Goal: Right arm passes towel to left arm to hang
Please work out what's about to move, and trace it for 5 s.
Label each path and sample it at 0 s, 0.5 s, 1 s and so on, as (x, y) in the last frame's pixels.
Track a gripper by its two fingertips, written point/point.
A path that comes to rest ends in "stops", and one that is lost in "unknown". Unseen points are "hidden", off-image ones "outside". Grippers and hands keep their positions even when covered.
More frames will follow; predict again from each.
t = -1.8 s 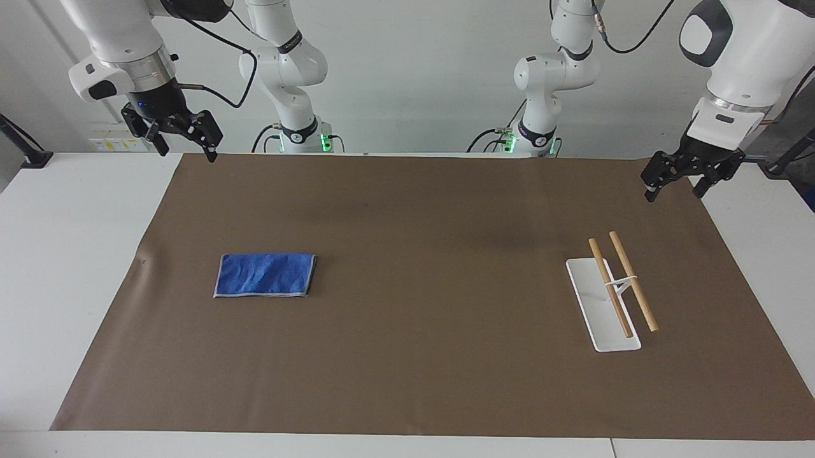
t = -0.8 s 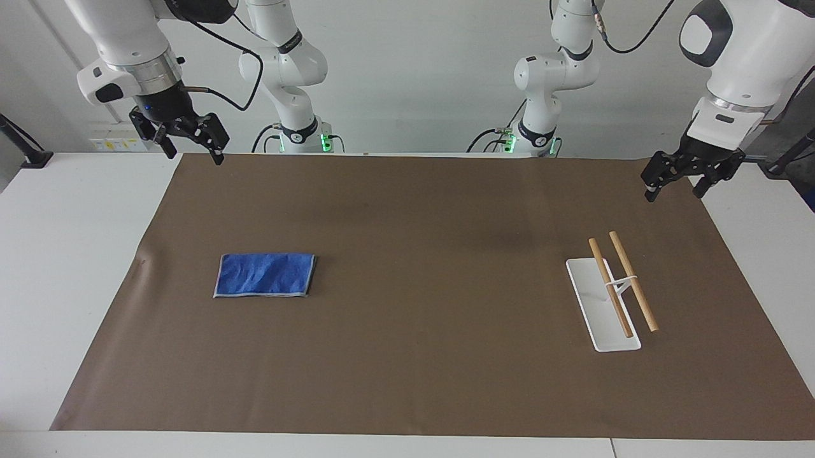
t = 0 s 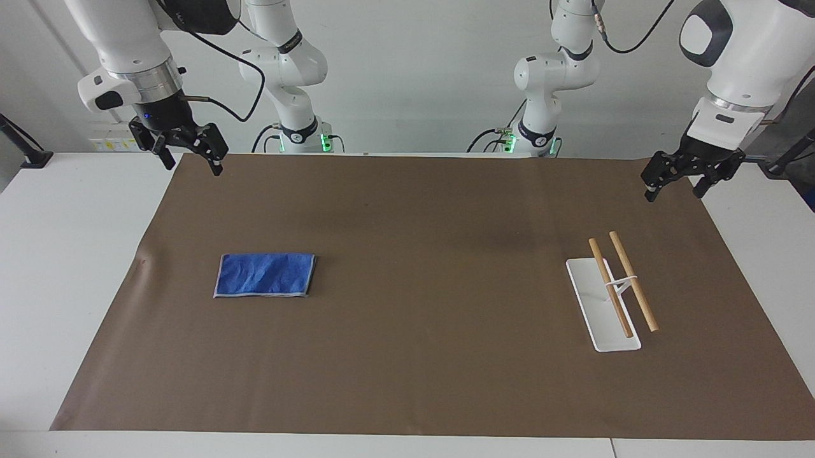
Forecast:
blue towel: (265, 275) (265, 275) (265, 275) (265, 275) (265, 277) (265, 279) (275, 281) (344, 272) (417, 262) (474, 254) (505, 234)
robot's left gripper: (652, 198)/(697, 195) (652, 198)/(697, 195) (652, 198)/(697, 195) (652, 198)/(697, 195) (652, 198)/(697, 195) (652, 198)/(697, 195) (652, 198)/(697, 195) (652, 198)/(697, 195) (648, 196)/(693, 193) (644, 192)/(684, 183) (637, 197)/(668, 181)
robot's right gripper: (171, 175)/(215, 181) (191, 234)/(232, 238) (217, 272)/(255, 271) (237, 278)/(271, 276) (246, 279)/(267, 277) (256, 277)/(257, 277) (274, 277)/(276, 277) (334, 269)/(335, 269) (436, 260)/(436, 260) (479, 239)/(479, 240) (505, 222)/(505, 223)

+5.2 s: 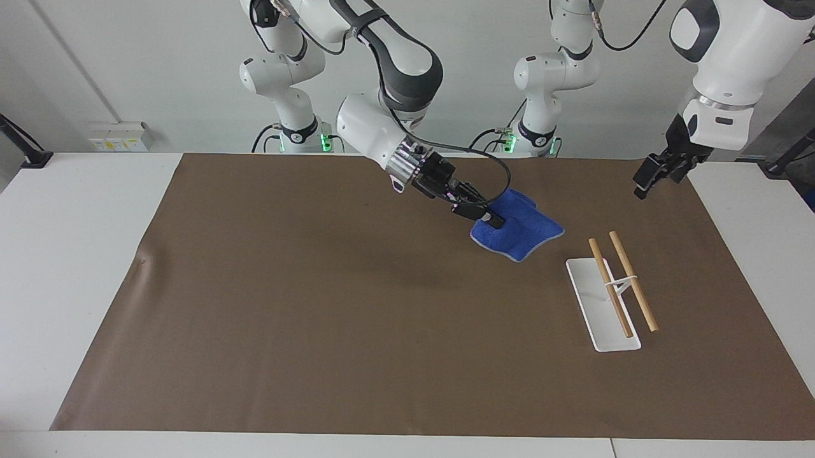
blue towel: (517, 226) (524, 222) (518, 227) (516, 228) (515, 228) (514, 229) (513, 229) (512, 230) (508, 232) (511, 234) (548, 264)
robot's left gripper: (631, 204)/(658, 186) (620, 225)/(627, 203) (623, 238)/(612, 215) (577, 237)/(568, 214) (563, 234)/(550, 215) (560, 237)/(549, 222) (552, 245)/(543, 231) (552, 244)/(545, 234) (549, 242)/(548, 240) (549, 242)/(548, 242) (557, 244)/(557, 244)
robot's right gripper: (508, 220)/(508, 221) (504, 223)/(504, 224) (501, 226)/(502, 226) (501, 226)/(501, 227) (501, 227)/(501, 227) (500, 227)/(500, 228) (500, 227)/(500, 228) (500, 228)/(500, 228) (497, 229)/(497, 230) (495, 229)/(496, 232) (454, 249)/(469, 250)

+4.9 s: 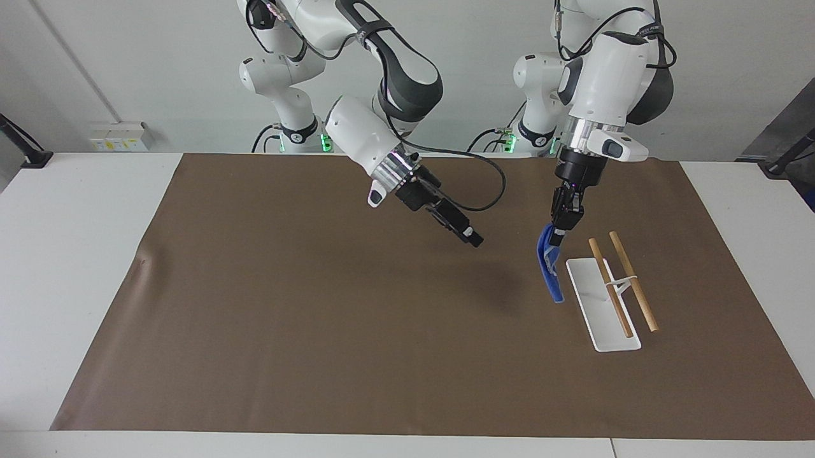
blue towel: (549, 263) (541, 265) (598, 260) (624, 267) (626, 273) (625, 279) (624, 281) (624, 283) (620, 284) stops
robot's left gripper: (555, 244)/(555, 243) (597, 252)/(597, 251) (639, 251)/(639, 251) (670, 250)/(669, 249) (680, 255)/(680, 254) (680, 272)/(680, 271) (685, 283)/(685, 283) (684, 289)/(684, 287) (695, 296)/(701, 280) (704, 294)/(714, 275) (688, 266)/(707, 249)
robot's right gripper: (465, 243)/(476, 246) (373, 292)/(397, 287) (295, 308)/(334, 301) (248, 283)/(292, 279) (215, 228)/(259, 231) (190, 190)/(232, 196) (180, 183)/(220, 190) stops

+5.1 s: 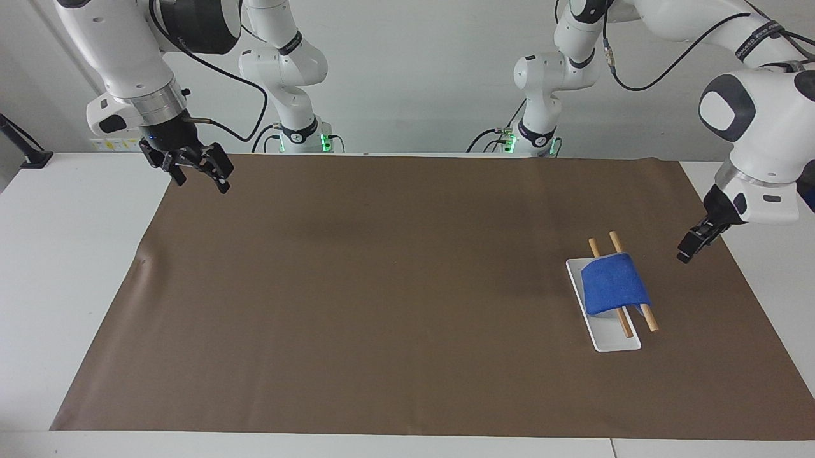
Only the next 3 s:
robot's left gripper: (685, 260)/(705, 244) (650, 228)/(676, 215) (637, 196)/(669, 187) (638, 190)/(678, 181) (639, 193)/(679, 183) stops

